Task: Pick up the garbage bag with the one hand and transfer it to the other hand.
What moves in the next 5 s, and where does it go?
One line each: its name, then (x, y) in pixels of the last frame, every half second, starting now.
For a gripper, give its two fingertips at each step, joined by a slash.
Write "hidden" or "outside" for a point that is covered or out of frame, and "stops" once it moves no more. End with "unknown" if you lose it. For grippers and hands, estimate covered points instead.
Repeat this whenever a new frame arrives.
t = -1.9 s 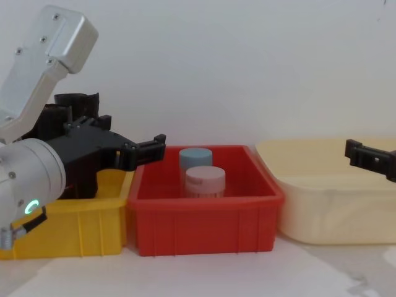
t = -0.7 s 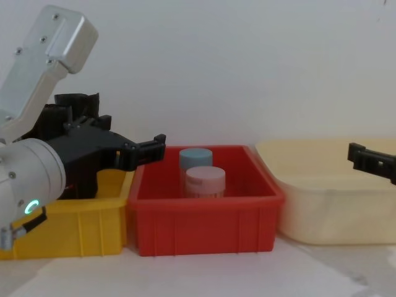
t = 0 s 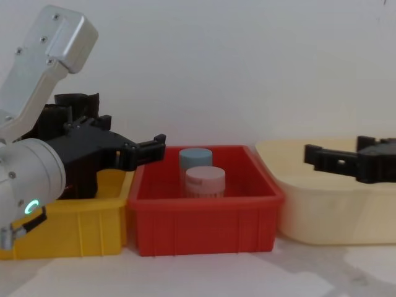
pink-lidded toothpick jar: (205, 199) (205, 199) (205, 199) (205, 199) (205, 199) (206, 198) (210, 190) (230, 141) (286, 84) (317, 125) (349, 166)
right gripper: (308, 155)/(361, 145) (249, 158)/(293, 143) (224, 169)/(264, 150) (206, 179)/(243, 157) (198, 185)/(234, 163) (194, 185)/(215, 168) (197, 177)/(211, 164) (218, 126)/(233, 115) (274, 70)/(289, 60) (297, 95)/(321, 79) (320, 119)/(352, 98)

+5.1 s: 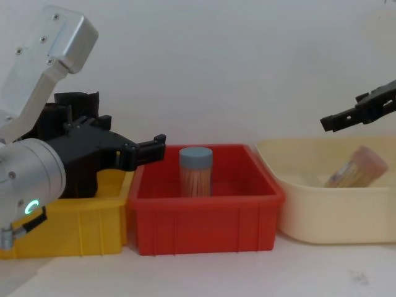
pink-lidded toothpick jar: (355, 174) (372, 185) (377, 187) stops
black garbage bag roll with red label: (53, 168) (53, 168) (53, 168) (53, 168) (53, 168) (53, 168) (53, 168) (53, 168) (58, 168) (71, 148) (97, 95)
left gripper: (161, 147)/(106, 124) (164, 144)/(110, 124) (141, 152)/(84, 134) (94, 162)/(32, 142) (69, 148)/(12, 132) (48, 129)/(0, 118) (67, 121)/(15, 112) (88, 127)/(40, 117) (82, 132)/(59, 125) (92, 113)/(75, 108) (116, 60)/(99, 57)

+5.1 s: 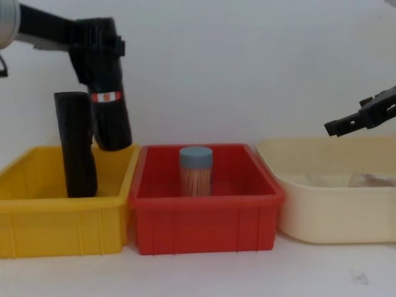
black garbage bag roll with red label: (103, 84) (155, 78) (185, 78) (196, 80) (198, 81) (199, 81) (199, 81) (199, 81) (198, 81) (199, 81) (217, 75)
left gripper: (121, 48)/(104, 45) (173, 43)/(155, 42) (203, 45)/(185, 44) (214, 50)/(196, 48) (216, 51)/(199, 49) (217, 51)/(200, 50) (218, 51)/(200, 50) (218, 51)/(200, 50) (219, 51)/(199, 50) (222, 51)/(196, 49) (228, 51)/(189, 49)
right gripper: (328, 129)/(363, 106) (328, 129)/(363, 106) (327, 128)/(362, 106) (311, 121)/(345, 99) (264, 101)/(297, 82) (219, 89)/(252, 74) (195, 94)/(227, 82) (181, 93)/(210, 81) (177, 89)/(198, 80) (178, 86)/(192, 79) (196, 80)/(210, 74)

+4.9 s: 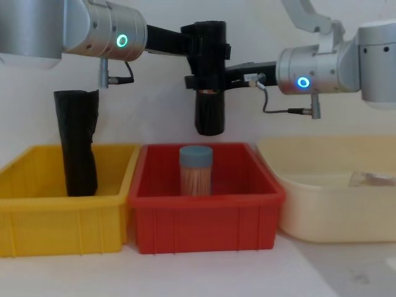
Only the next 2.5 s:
black garbage bag roll with red label: (208, 77) (251, 67) (304, 75) (328, 133) (331, 147) (331, 147)
right gripper: (187, 82)/(201, 75) (232, 72)/(246, 66) (285, 81)/(298, 74) (309, 103)/(335, 90) (320, 109)/(349, 95) (328, 109)/(358, 96)

